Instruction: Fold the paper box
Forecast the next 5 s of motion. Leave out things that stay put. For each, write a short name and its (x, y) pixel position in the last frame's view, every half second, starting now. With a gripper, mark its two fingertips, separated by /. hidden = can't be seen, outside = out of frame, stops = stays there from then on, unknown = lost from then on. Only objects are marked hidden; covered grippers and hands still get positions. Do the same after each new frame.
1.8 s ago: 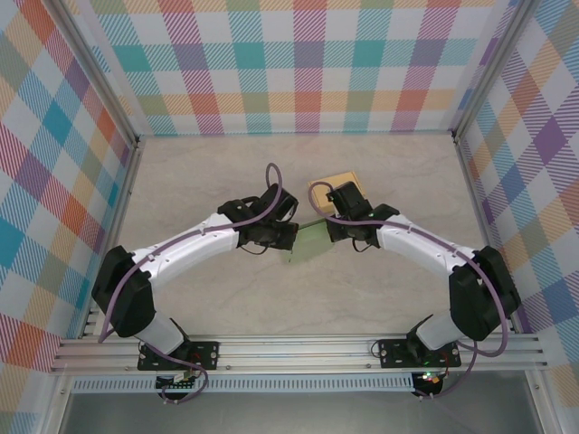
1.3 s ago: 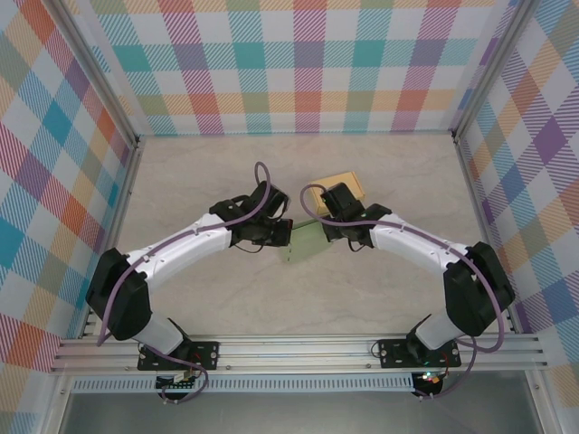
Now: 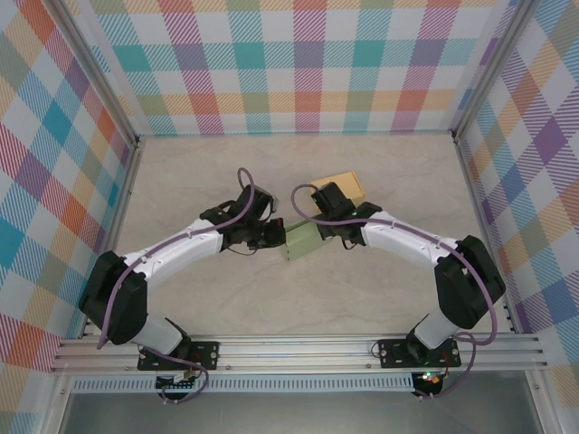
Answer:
robot's left gripper: (284, 239)/(284, 239) (276, 235)/(288, 235) (272, 218)/(294, 230) (281, 220)/(295, 251) (285, 225)/(294, 249) (288, 226)/(293, 238) (290, 224)/(295, 237) (289, 224)/(295, 237) (289, 224)/(295, 237) (287, 222)/(297, 240) (286, 208)/(301, 226)
robot's right gripper: (329, 221)/(331, 220) (329, 221)/(329, 220) (328, 221)/(328, 220) (327, 221)/(327, 221) (325, 222)/(326, 221) (324, 223)/(326, 222) (326, 228)/(338, 224) (328, 214)/(345, 213) (320, 216)/(336, 217) (320, 217)/(331, 218) (320, 219)/(330, 220)

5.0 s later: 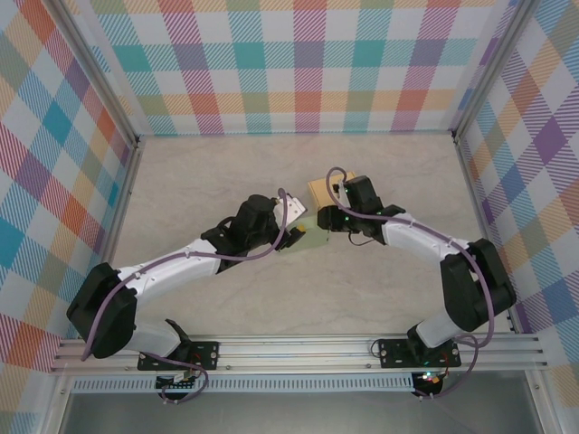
green paper box: (303, 234) (302, 235) (302, 235) (302, 235) (302, 235) (303, 233) (302, 230) (297, 226) (277, 218) (280, 204) (280, 204)
robot's left gripper: (286, 208)/(301, 226) (269, 202)/(287, 214) (262, 223)/(280, 225) (271, 231)/(278, 232) (265, 213)/(288, 223) (282, 218)/(292, 244) (291, 217)/(296, 237) (287, 221)/(290, 232) (255, 214)/(259, 226) (266, 201)/(269, 215) (264, 195)/(274, 226)
robot's right gripper: (320, 219)/(330, 220) (321, 222)/(332, 222) (322, 223)/(332, 222) (322, 223)/(333, 222) (322, 223)/(333, 222) (323, 223)/(334, 223) (324, 223)/(334, 223) (329, 226)/(340, 225) (344, 214)/(375, 217) (357, 215)/(391, 220) (359, 216)/(392, 221)

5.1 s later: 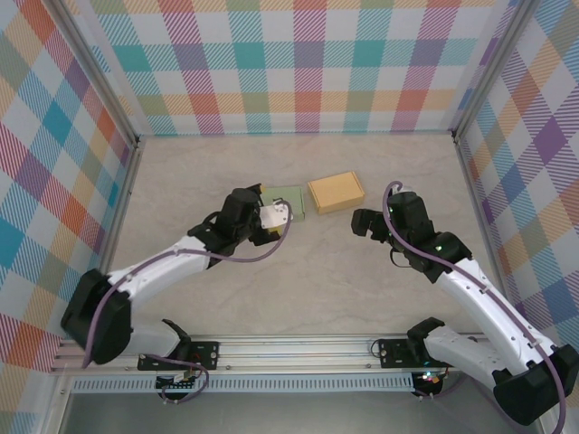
robot's left gripper: (264, 192)/(276, 224) (221, 184)/(253, 206) (177, 230)/(214, 230) (169, 245)/(205, 242) (166, 245)/(199, 239) (188, 225)/(220, 226) (191, 218)/(221, 220) (187, 212)/(217, 212) stops
robot's right gripper: (359, 216)/(393, 221) (368, 218)/(403, 218) (371, 226)/(405, 221) (374, 230)/(408, 225) (380, 223)/(414, 220) (382, 220)/(416, 217) (381, 221)/(414, 218) (380, 212)/(412, 208) (376, 218)/(405, 214) (381, 207)/(410, 205) (375, 210)/(402, 205)

